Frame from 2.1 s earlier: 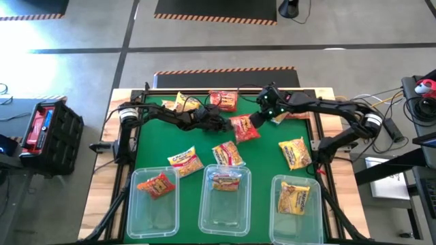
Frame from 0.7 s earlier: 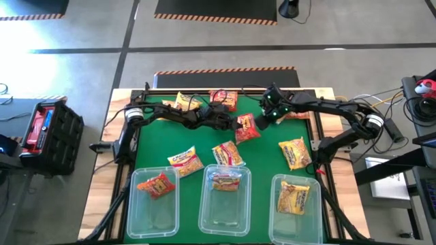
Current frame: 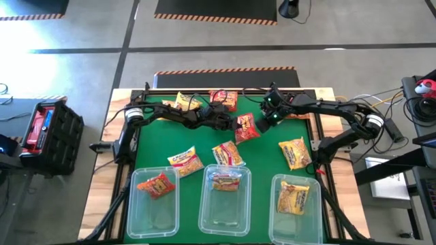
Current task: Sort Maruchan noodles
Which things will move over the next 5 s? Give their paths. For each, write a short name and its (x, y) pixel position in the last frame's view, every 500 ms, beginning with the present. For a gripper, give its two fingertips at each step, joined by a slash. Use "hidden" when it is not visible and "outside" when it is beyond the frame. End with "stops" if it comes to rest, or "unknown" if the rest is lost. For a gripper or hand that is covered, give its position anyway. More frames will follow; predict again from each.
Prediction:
robot's left gripper: (237, 128)/(241, 128) (236, 129)/(239, 129) (234, 130)/(238, 130) (234, 130)/(238, 130) (234, 130)/(238, 130) (234, 130)/(238, 130) (235, 129)/(239, 129) (237, 127)/(240, 127) (233, 125)/(237, 126) (227, 124)/(231, 125) (229, 126)/(233, 127)
robot's right gripper: (258, 127)/(259, 127) (255, 127)/(257, 126) (250, 125)/(255, 122) (247, 124)/(251, 122) (243, 127)/(248, 125) stops

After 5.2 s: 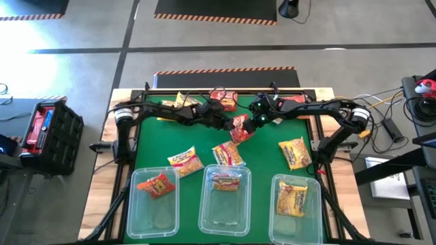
robot's right gripper: (243, 127)/(246, 126) (242, 127)/(245, 125) (239, 126)/(243, 124) (243, 125)/(248, 122) (241, 130)/(246, 126) (238, 131)/(243, 128) (240, 130)/(242, 128) (242, 132)/(244, 131) (245, 128)/(245, 125) (249, 125)/(249, 122) (254, 131)/(257, 129)

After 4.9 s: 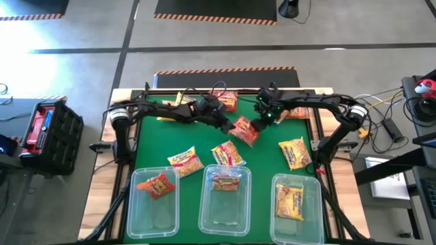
robot's right gripper: (255, 131)/(258, 129) (252, 128)/(255, 126) (255, 124)/(258, 123) (259, 130)/(261, 128) (249, 126)/(254, 126) (248, 122)/(253, 123) (242, 120)/(246, 122) (240, 124)/(244, 125) (241, 126)/(243, 126) stops

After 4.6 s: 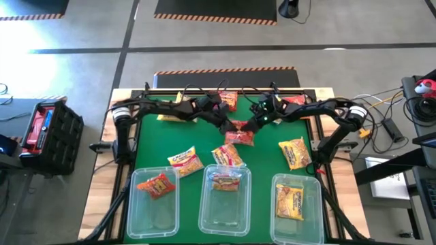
red noodle packet: (239, 133) (243, 132) (249, 126) (255, 122) (256, 118) (254, 113) (250, 110) (245, 109) stops
robot's left gripper: (237, 127)/(238, 130) (239, 118)/(240, 122) (237, 113)/(238, 118) (234, 109)/(235, 114) (233, 108)/(234, 113) (239, 105)/(240, 112) (247, 99)/(246, 110) (246, 98)/(246, 109) (245, 101)/(246, 111) (244, 104)/(244, 110) (243, 107)/(244, 110)
robot's right gripper: (241, 129)/(242, 128) (244, 127)/(245, 126) (251, 122)/(251, 120) (257, 119)/(258, 117) (258, 115)/(258, 113) (259, 113)/(260, 110) (255, 108)/(255, 105) (249, 107)/(248, 104) stops

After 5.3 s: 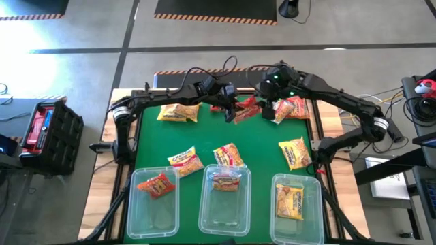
red noodle packet: (245, 110) (239, 119) (225, 134) (191, 163) (164, 183) (156, 185) (156, 189) (156, 194) (157, 197) stops
robot's left gripper: (242, 105)/(243, 108) (242, 101)/(243, 103) (227, 126)/(227, 129) (190, 161)/(190, 165) (153, 185)/(154, 188) (150, 182)/(151, 186) (151, 186)/(153, 189) (150, 186)/(152, 193) (163, 161)/(168, 169) (183, 130)/(190, 135) (216, 130)/(221, 135)
robot's right gripper: (254, 104)/(254, 97) (262, 101)/(264, 94) (262, 106)/(263, 100) (262, 107)/(264, 101) (265, 110)/(267, 105) (265, 110)/(268, 105) (265, 110)/(267, 105) (262, 107)/(264, 101) (258, 102)/(260, 97) (257, 102)/(260, 97) (276, 109)/(280, 104)

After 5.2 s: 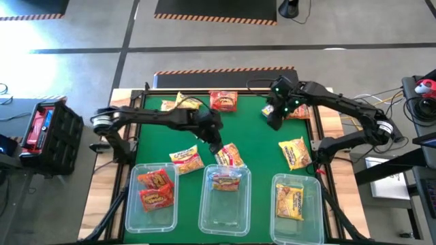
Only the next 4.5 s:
yellow and pink noodle packet: (229, 157) (229, 157) (234, 152) (234, 146) (234, 140) (234, 138) (234, 138) (235, 137) stops
robot's left gripper: (218, 142)/(222, 148) (218, 152)/(220, 158) (222, 146)/(225, 152) (225, 129)/(228, 134) (228, 134)/(231, 139) (225, 139)/(229, 144) (217, 139)/(222, 143) (222, 140)/(226, 142) (227, 135)/(232, 137) (226, 137)/(231, 139)
robot's right gripper: (267, 122)/(269, 118) (256, 135)/(256, 132) (255, 138)/(256, 135) (256, 129)/(258, 127) (248, 133)/(249, 131) (243, 136)/(244, 135) (241, 137)/(242, 136) (244, 140)/(245, 139) stops

